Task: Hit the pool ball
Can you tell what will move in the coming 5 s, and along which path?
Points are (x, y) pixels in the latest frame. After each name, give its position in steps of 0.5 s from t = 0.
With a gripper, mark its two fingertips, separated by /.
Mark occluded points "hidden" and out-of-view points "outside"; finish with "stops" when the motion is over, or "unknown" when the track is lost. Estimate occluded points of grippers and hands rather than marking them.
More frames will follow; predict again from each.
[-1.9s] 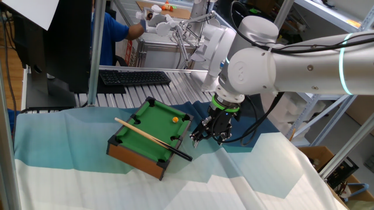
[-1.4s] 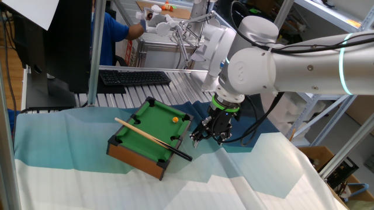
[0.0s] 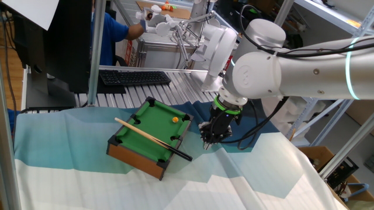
gripper: (203, 149)/(205, 149) (204, 149)/(204, 149) (202, 150)/(202, 150) (196, 148)/(196, 148) (186, 142)/(186, 142) (184, 143)/(184, 143) (183, 144)/(183, 144) (182, 145)/(182, 145) (178, 147)/(185, 146) stops

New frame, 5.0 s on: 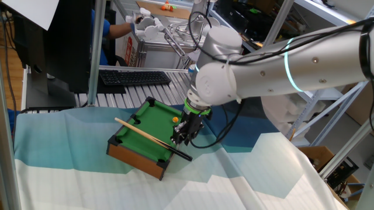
wooden pool cue with black handle: (154, 139) (154, 139) (154, 139) (154, 139) (154, 139) (154, 139) (154, 139) (155, 139) (162, 139) (167, 134) (172, 130)
gripper: (176, 149)/(184, 146) (175, 150)/(183, 147) (174, 151)/(185, 147) (172, 153)/(184, 149) (172, 154)/(184, 150) (171, 155)/(183, 151) (172, 157)/(184, 153) (173, 156)/(182, 153) (176, 156)/(180, 155) (176, 154)/(179, 153) (179, 149)/(182, 149)

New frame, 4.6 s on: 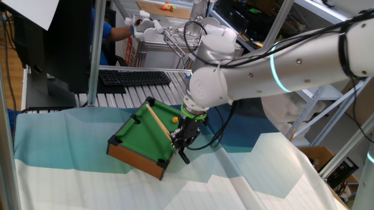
wooden pool cue with black handle: (168, 134) (174, 130) (179, 131) (186, 137) (188, 139) (188, 137) (188, 137) (187, 138) (185, 137) (177, 137) (167, 139)
gripper: (177, 153)/(181, 152) (180, 149)/(183, 149) (180, 152)/(185, 152) (182, 158)/(186, 159) (182, 159)/(187, 161) (181, 157)/(186, 159) (181, 157)/(185, 158) (182, 157)/(186, 158) (178, 156)/(182, 157) (165, 155)/(169, 157) (147, 157)/(151, 159)

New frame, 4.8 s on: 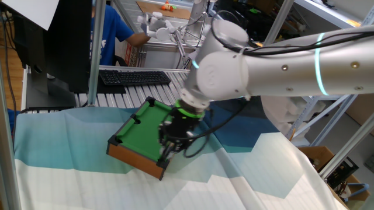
wooden pool cue with black handle: (174, 138) (158, 142) (151, 144) (146, 146) (147, 144) (147, 142) (147, 141) (148, 141) (147, 141) (146, 141) (138, 139)
gripper: (161, 155)/(165, 157) (144, 158)/(148, 161) (135, 161)/(139, 164) (127, 160)/(130, 163) (128, 156)/(131, 159) (128, 153)/(131, 156) (128, 154)/(132, 156) (128, 154)/(132, 156) (128, 154)/(132, 156) (127, 152)/(130, 155) (115, 148)/(118, 151)

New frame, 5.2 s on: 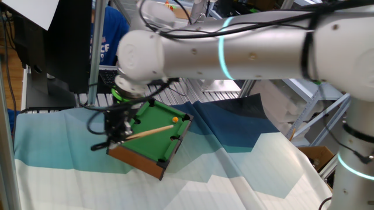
wooden pool cue with black handle: (133, 138) (127, 131) (127, 127) (129, 126) (129, 126) stops
gripper: (109, 146)/(111, 149) (103, 137)/(105, 140) (104, 132)/(106, 134) stops

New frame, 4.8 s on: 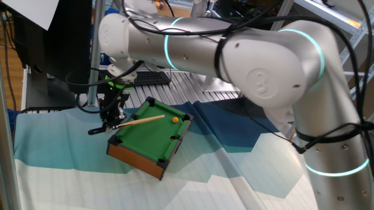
wooden pool cue with black handle: (126, 124) (127, 125) (126, 126) (124, 126) (123, 123) (122, 118) (123, 118) (122, 119) (124, 120) (127, 121) (129, 123)
gripper: (104, 132)/(106, 134) (104, 132)/(107, 135) (103, 133)/(105, 136) (99, 131)/(100, 134) (97, 128)/(98, 131) (96, 122)/(98, 125) (97, 123)/(98, 126) (97, 124)/(98, 127) (100, 125)/(102, 128) (102, 125)/(103, 128) (104, 129)/(105, 131)

